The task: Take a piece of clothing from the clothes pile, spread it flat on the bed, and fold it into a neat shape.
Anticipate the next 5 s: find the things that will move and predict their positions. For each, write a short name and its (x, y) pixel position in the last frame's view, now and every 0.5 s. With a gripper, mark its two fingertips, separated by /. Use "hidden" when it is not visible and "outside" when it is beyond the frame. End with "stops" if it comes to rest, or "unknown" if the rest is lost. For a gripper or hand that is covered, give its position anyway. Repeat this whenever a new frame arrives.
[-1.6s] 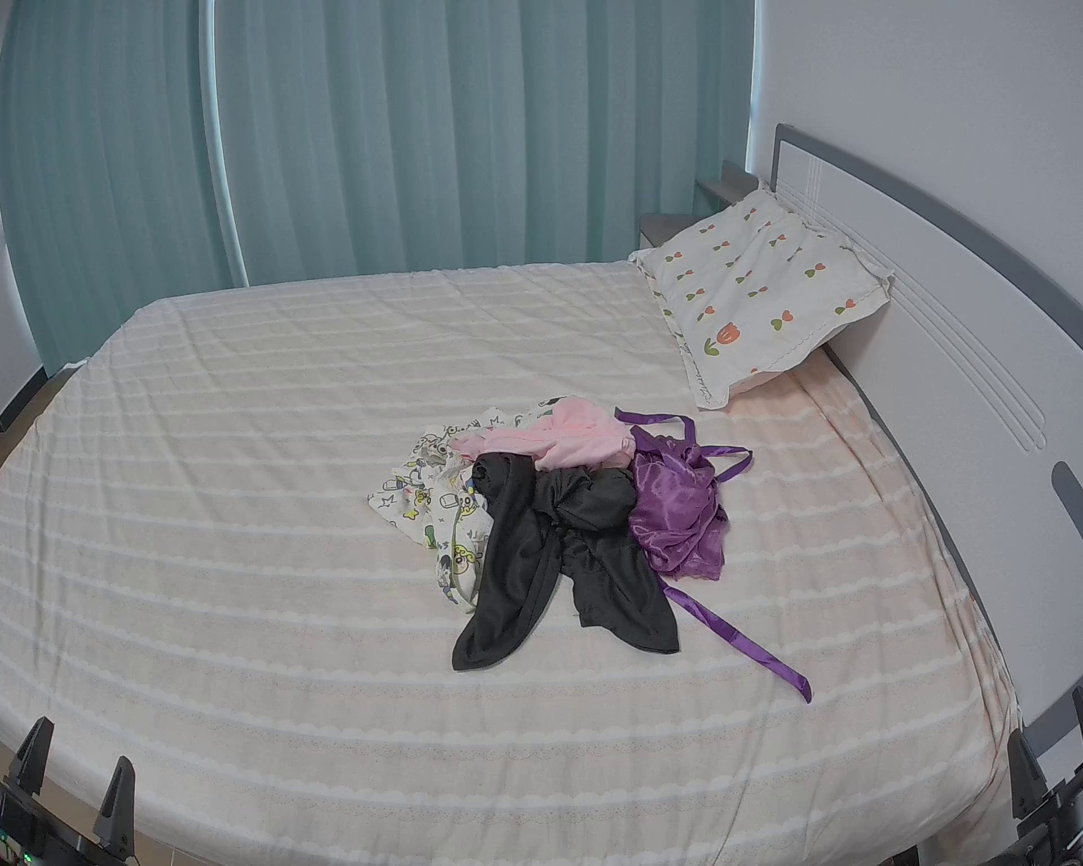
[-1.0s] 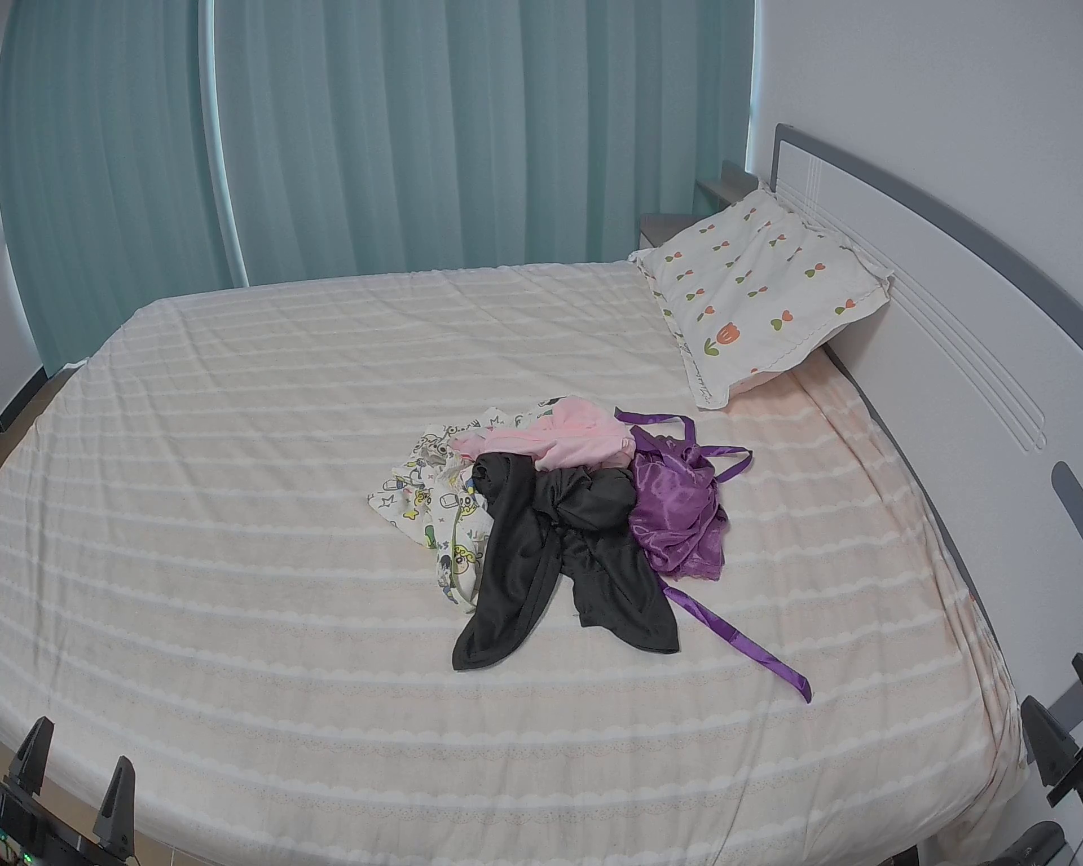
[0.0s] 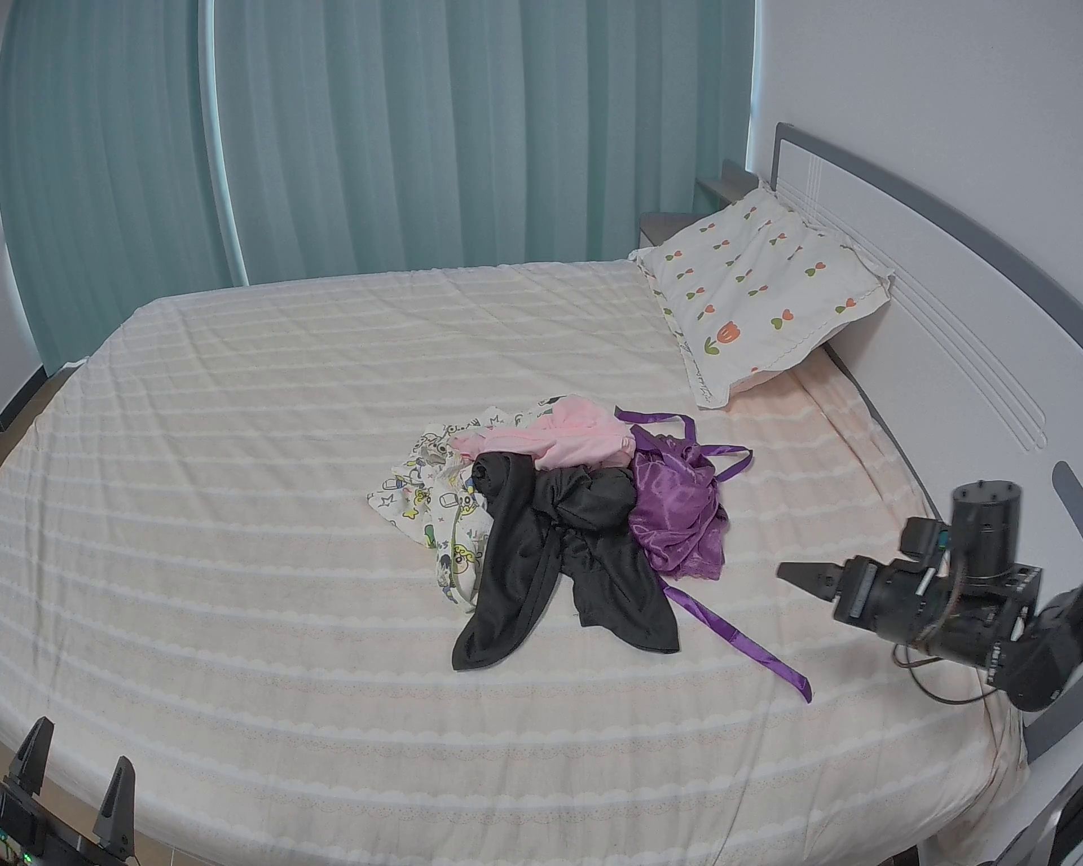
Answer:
black T-shirt: (562, 548) (562, 548) (562, 548) (560, 550) (561, 554) (567, 561) (572, 567) stops
robot's left gripper: (49, 721)/(124, 759) (48, 721)/(124, 759) (49, 721)/(124, 759) (49, 721)/(124, 759) (49, 721)/(124, 759) (58, 722)/(137, 770) (54, 717)/(132, 766) (117, 696)/(181, 746) (236, 691)/(308, 712) (359, 677)/(439, 662) (433, 654)/(508, 637)
robot's right gripper: (783, 567)/(842, 589) (649, 576)/(709, 606) (609, 602)/(672, 623) (620, 621)/(625, 622) (646, 639)/(650, 641) (666, 635)/(669, 637) (671, 660)/(673, 663) (670, 662)/(673, 665) (671, 664)/(674, 667) (672, 671)/(675, 673) (668, 676)/(671, 678)

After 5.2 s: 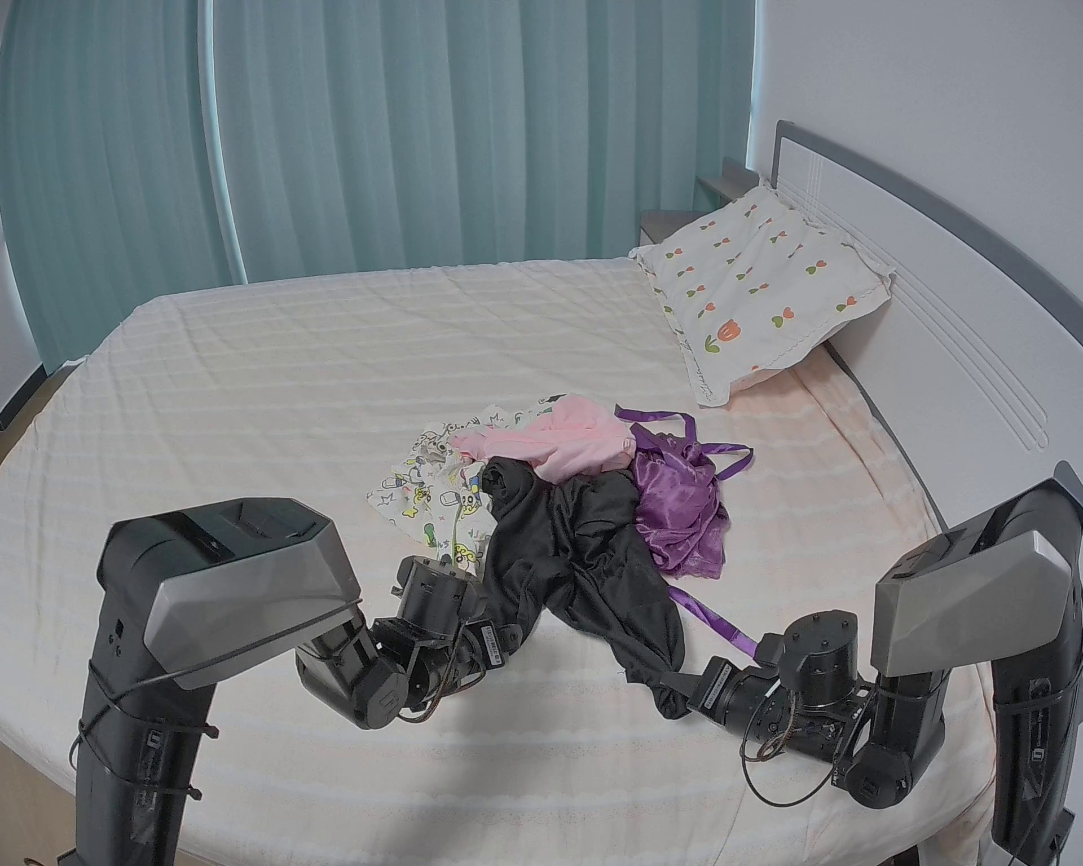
black T-shirt: (572, 572) (571, 572) (571, 563) (573, 533) (571, 565) (561, 578) (555, 555) (553, 555) (558, 558) (555, 563) (552, 567)
robot's left gripper: (441, 648)/(513, 630) (474, 625)/(478, 623) (457, 581)/(462, 578) (370, 402)/(373, 397) (311, 442)/(314, 437) (329, 476)/(332, 472) (327, 488)/(330, 483) (324, 481)/(327, 476) (321, 478)/(324, 473) (304, 469)/(306, 464) (297, 460)/(299, 455)
robot's right gripper: (667, 675)/(670, 677) (668, 677)/(671, 679) (669, 619)/(672, 621) (784, 319)/(785, 323) (786, 394)/(786, 398) (771, 432)/(772, 436) (766, 435)/(766, 439) (763, 447)/(764, 451) (774, 432)/(775, 436) stops

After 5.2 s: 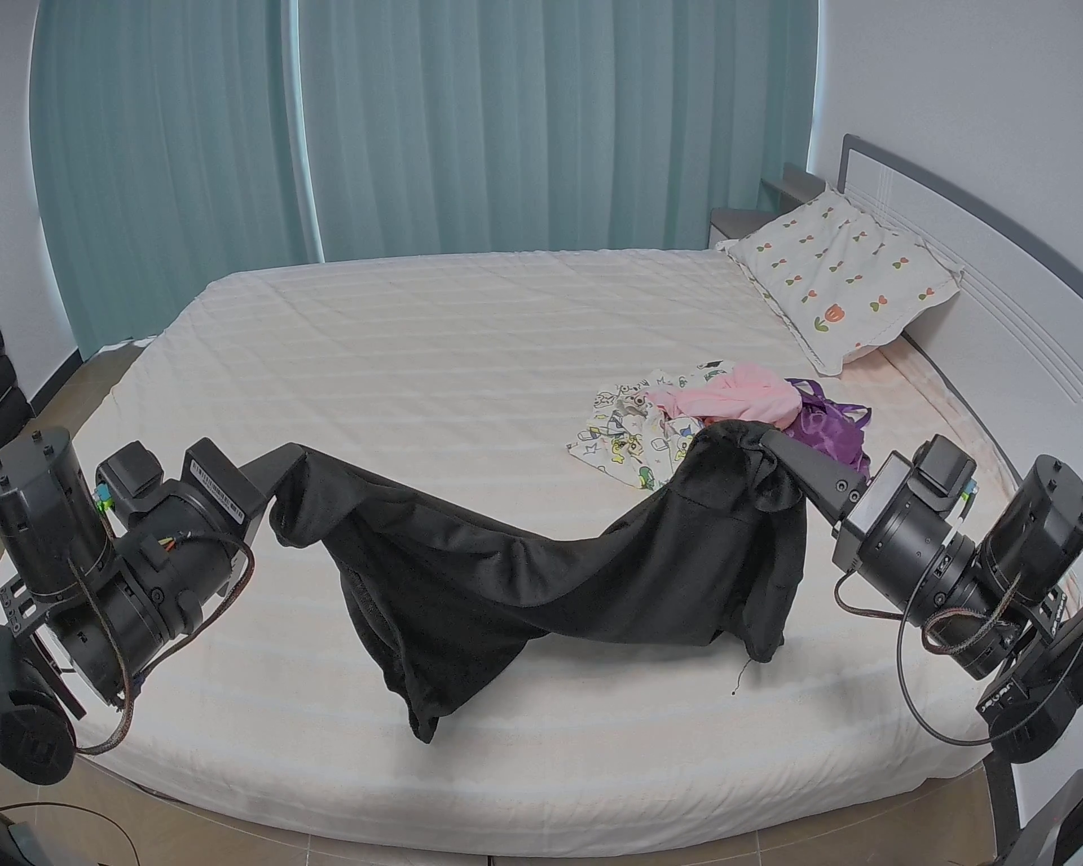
black T-shirt: (552, 570) (552, 578) (557, 587) (565, 600) (565, 584) (597, 547) (632, 518) (639, 521) (634, 560) (634, 612) (633, 661)
robot's left gripper: (294, 457)/(297, 452) (293, 455)/(295, 451) (294, 462)/(297, 458) (310, 478)/(313, 473) (318, 475)/(320, 471) (277, 415)/(279, 409) (284, 353)/(286, 346) (351, 403)/(354, 398) (392, 432)/(395, 428) (417, 467)/(420, 464) (397, 521)/(443, 470)
robot's right gripper: (771, 437)/(772, 441) (772, 438)/(772, 442) (771, 441)/(772, 444) (772, 457)/(773, 460) (791, 481)/(790, 484) (934, 340)/(930, 344) (935, 161)/(934, 168) (846, 208)/(846, 213) (795, 258)/(796, 262) (764, 330)/(766, 333) (724, 362)/(750, 390)

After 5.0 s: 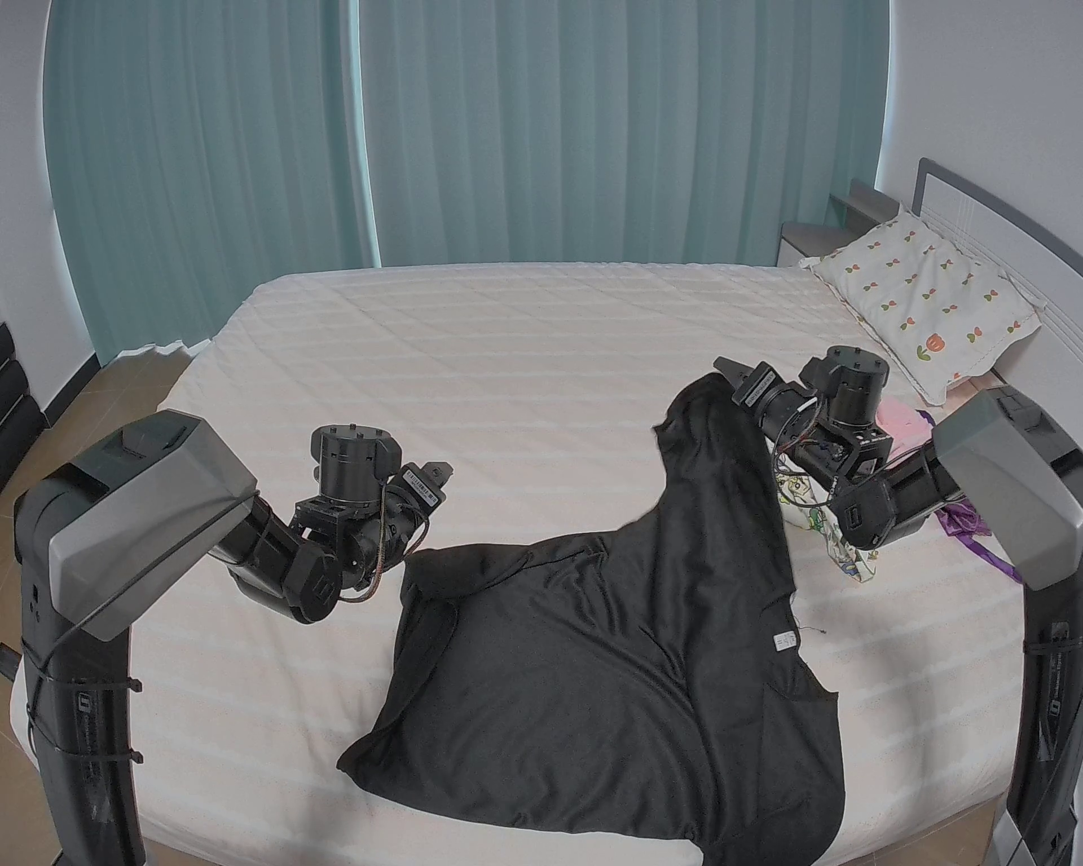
black T-shirt: (633, 661) (621, 680) (621, 680) (621, 680) (619, 648) (618, 634) (617, 636) (614, 639) (612, 643) (610, 644) (608, 658)
robot's left gripper: (397, 521)/(443, 470) (364, 536)/(412, 481) (343, 616)/(394, 561) (336, 678)/(379, 619) (339, 700)/(384, 644) (343, 702)/(399, 658) (341, 709)/(399, 670) (346, 713)/(349, 711) (326, 768)/(331, 767) (299, 764)/(374, 746) (306, 725)/(376, 695)
robot's right gripper: (724, 362)/(750, 390) (734, 434)/(780, 474) (758, 529)/(804, 566) (797, 585)/(831, 631) (799, 600)/(834, 645) stops

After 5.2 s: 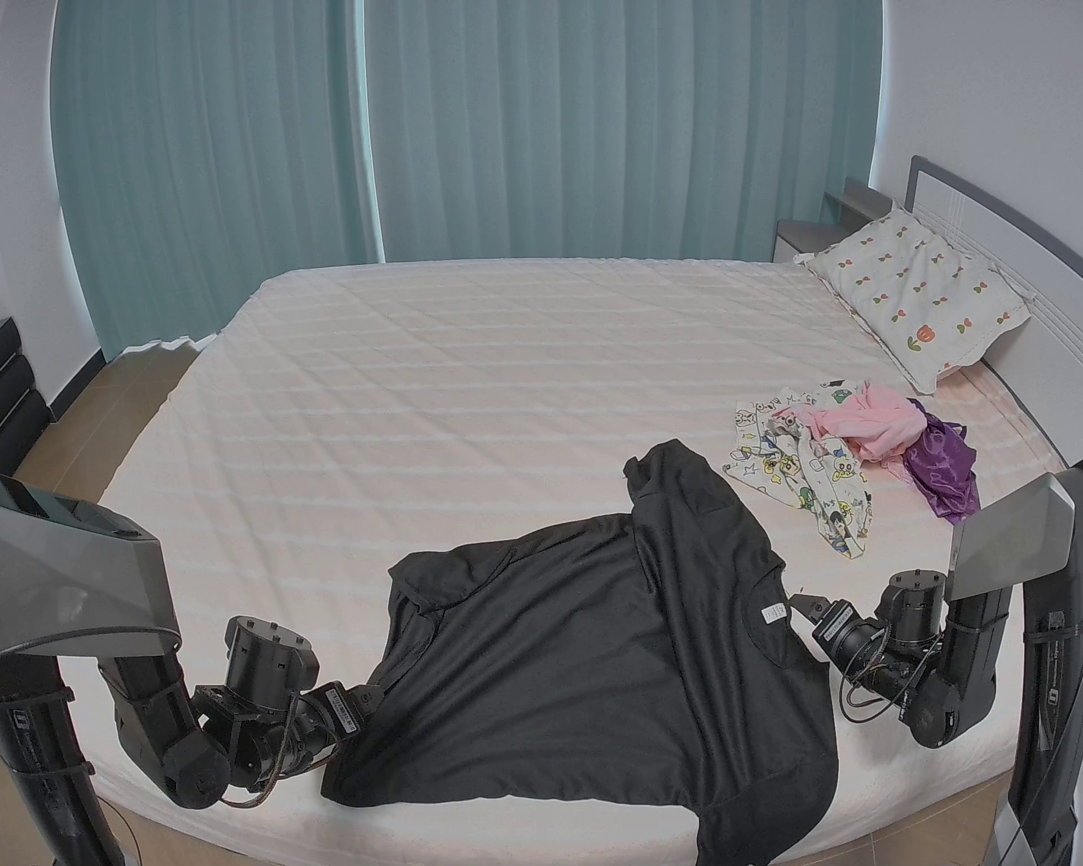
black T-shirt: (607, 666) (589, 674) (571, 682) (567, 683) (567, 683) (558, 677) (555, 668) stops
robot's left gripper: (307, 724)/(377, 693) (321, 726)/(388, 693) (331, 697)/(390, 652) (332, 617)/(383, 567) (347, 616)/(401, 575) (337, 555)/(340, 553) (331, 502)/(334, 499) (290, 532)/(329, 495) (275, 597)/(319, 552) (270, 710)/(326, 675) (262, 747)/(327, 729)
robot's right gripper: (794, 599)/(830, 644) (794, 599)/(829, 644) (793, 599)/(829, 644) (791, 600)/(827, 645) (792, 598)/(827, 643) (790, 598)/(826, 643) (790, 599)/(825, 643) (787, 603)/(824, 647) (773, 604)/(814, 641) (756, 601)/(800, 633) (753, 605)/(797, 637)

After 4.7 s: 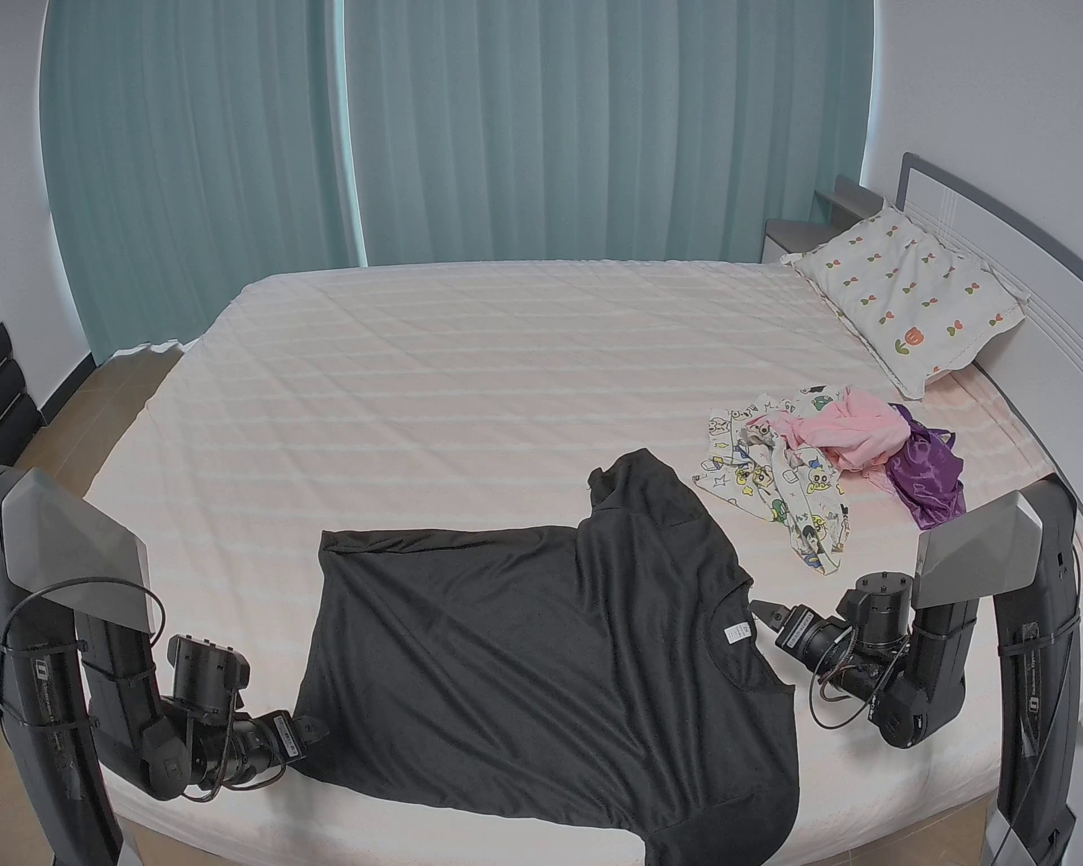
robot's left gripper: (259, 749)/(323, 727) (265, 744)/(320, 730) (264, 762)/(268, 762) (238, 779)/(280, 778) (228, 752)/(298, 743) (217, 726)/(282, 710) (216, 736)/(282, 724) (215, 736)/(283, 726) (218, 633)/(278, 607) (281, 576)/(328, 530) (324, 582)/(369, 537)
robot's right gripper: (754, 603)/(798, 635) (752, 605)/(796, 638) (755, 607)/(799, 640) (752, 623)/(796, 653) (735, 613)/(776, 641) (754, 623)/(757, 624) (779, 621)/(783, 624) (762, 610)/(805, 639) (761, 612)/(804, 642) (758, 616)/(799, 649) (756, 618)/(797, 651)

